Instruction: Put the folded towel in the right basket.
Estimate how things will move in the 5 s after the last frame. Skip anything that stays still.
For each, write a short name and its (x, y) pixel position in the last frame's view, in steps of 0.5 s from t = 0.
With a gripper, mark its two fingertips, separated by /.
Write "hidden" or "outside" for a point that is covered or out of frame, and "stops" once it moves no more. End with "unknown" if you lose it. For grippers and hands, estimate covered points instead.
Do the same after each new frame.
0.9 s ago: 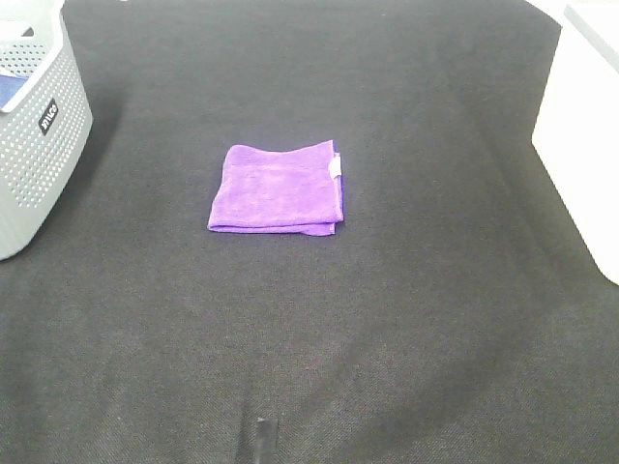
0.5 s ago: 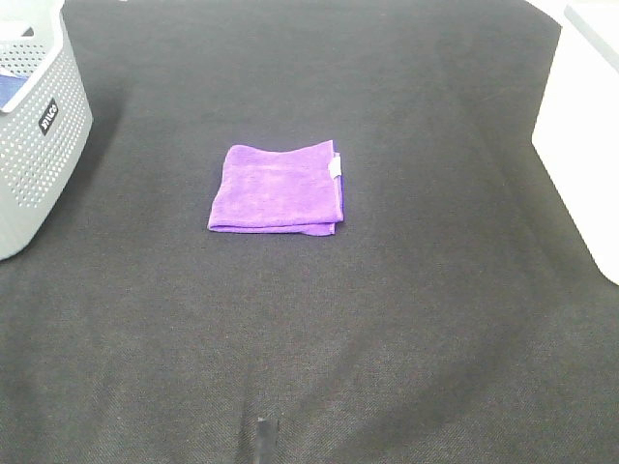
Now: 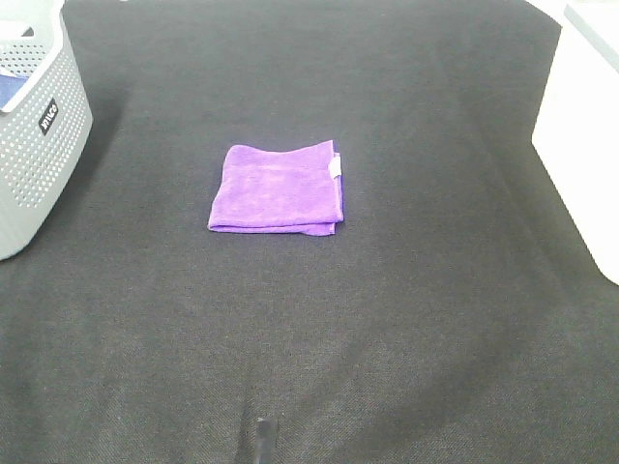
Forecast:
black robot gripper: outside outside outside outside outside outside outside (471, 50)/(559, 83) (330, 118)/(392, 143) (311, 171)/(363, 190) (306, 174)/(355, 194)

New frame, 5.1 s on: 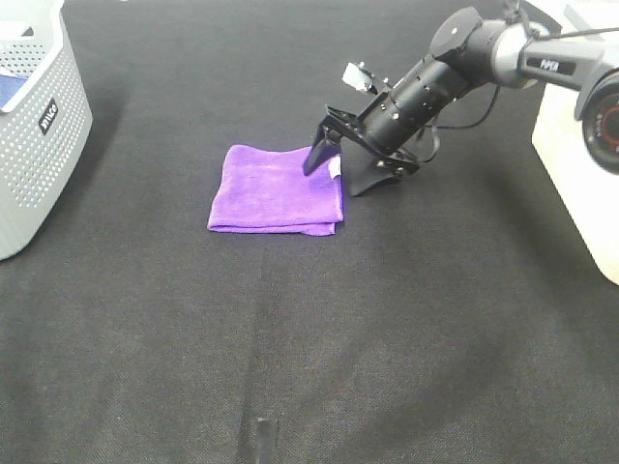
folded purple towel: (278, 189) (273, 190) (279, 169) (319, 21) hidden hidden hidden hidden hidden hidden hidden
black robot gripper: (306, 174)/(354, 194) (271, 180)/(318, 192) (292, 189)/(300, 191) outside outside outside outside outside outside outside outside

